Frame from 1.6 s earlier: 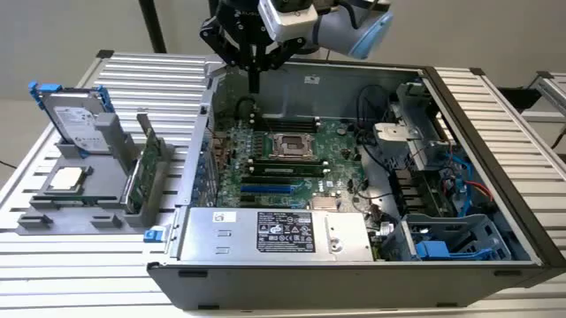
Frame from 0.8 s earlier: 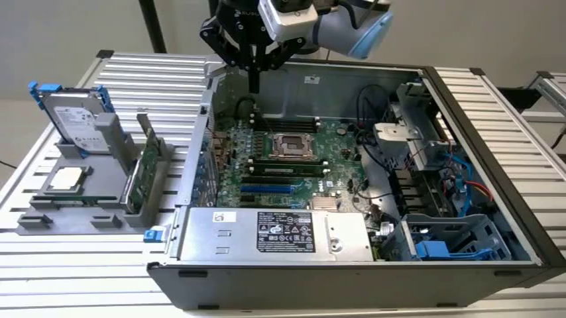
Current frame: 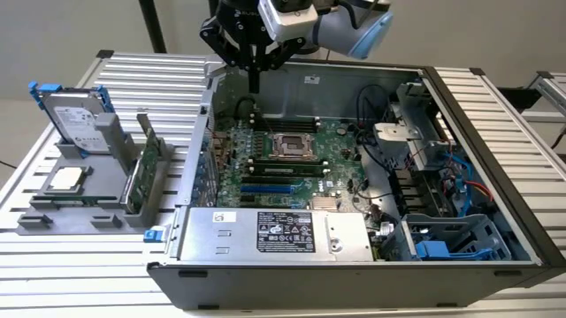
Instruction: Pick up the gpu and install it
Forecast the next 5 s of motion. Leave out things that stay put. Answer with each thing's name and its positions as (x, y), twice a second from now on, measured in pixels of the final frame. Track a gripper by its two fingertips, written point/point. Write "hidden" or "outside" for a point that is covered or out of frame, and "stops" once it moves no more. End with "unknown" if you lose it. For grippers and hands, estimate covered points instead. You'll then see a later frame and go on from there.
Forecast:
gripper: (255, 90)/(255, 90) (254, 90)/(254, 90) (252, 90)/(252, 90) (248, 90)/(248, 90) (243, 90)/(243, 90) (238, 90)/(238, 90) (233, 90)/(233, 90) (228, 90)/(228, 90) (223, 90)/(223, 90) (218, 90)/(218, 90) (213, 89)/(213, 89)

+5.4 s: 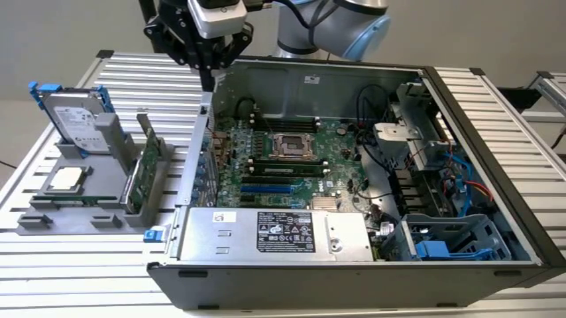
gripper: (210, 89)/(210, 89) (205, 89)/(205, 89) (200, 89)/(200, 89) (196, 89)/(196, 89) (192, 89)/(192, 89) (187, 89)/(187, 89) (183, 89)/(183, 89) (179, 88)/(179, 88) (175, 88)/(175, 88) (170, 88)/(170, 88) (165, 88)/(165, 88)

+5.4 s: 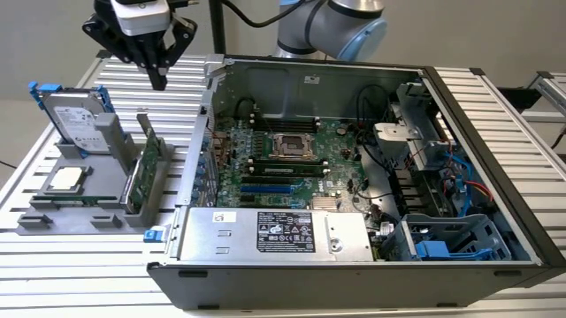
gripper: (161, 88)/(161, 88) (156, 88)/(156, 88) (151, 88)/(151, 88) (146, 88)/(146, 88) (141, 87)/(141, 87) (137, 87)/(137, 87) (132, 87)/(132, 87) (127, 87)/(127, 87) (122, 87)/(122, 87) (118, 87)/(118, 87) (114, 87)/(114, 87)

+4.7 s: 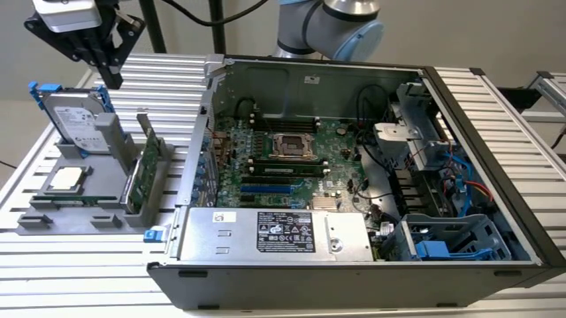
gripper: (116, 87)/(116, 87) (112, 87)/(112, 87) (107, 86)/(107, 86) (102, 86)/(102, 86) (101, 86)/(101, 86) (100, 86)/(100, 86) (100, 87)/(100, 87) (99, 88)/(99, 88) (98, 90)/(98, 90) (97, 92)/(97, 92) (95, 94)/(95, 94)

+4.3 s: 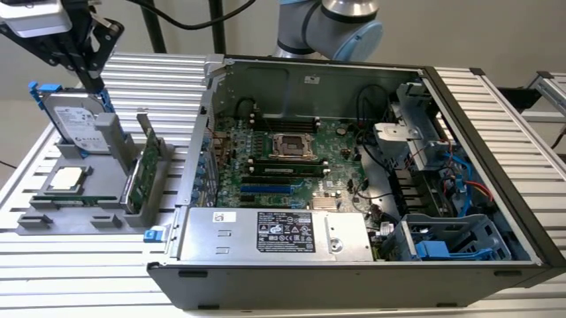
gripper: (97, 91)/(97, 91) (96, 94)/(96, 94) (95, 96)/(95, 96) (94, 98)/(94, 98) (95, 99)/(95, 99) (98, 99)/(98, 99) (102, 100)/(102, 100) (105, 101)/(105, 101) (107, 102)/(107, 102) stops

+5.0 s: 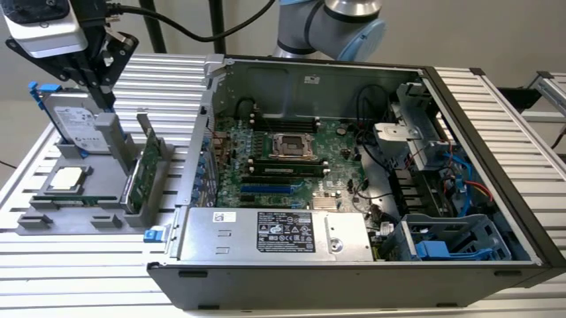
gripper: (109, 106)/(109, 106) (109, 107)/(109, 107) (109, 108)/(109, 108) (109, 108)/(109, 108) (108, 108)/(108, 108) (106, 108)/(106, 108) (106, 108)/(106, 108) (136, 102)/(66, 98) stops

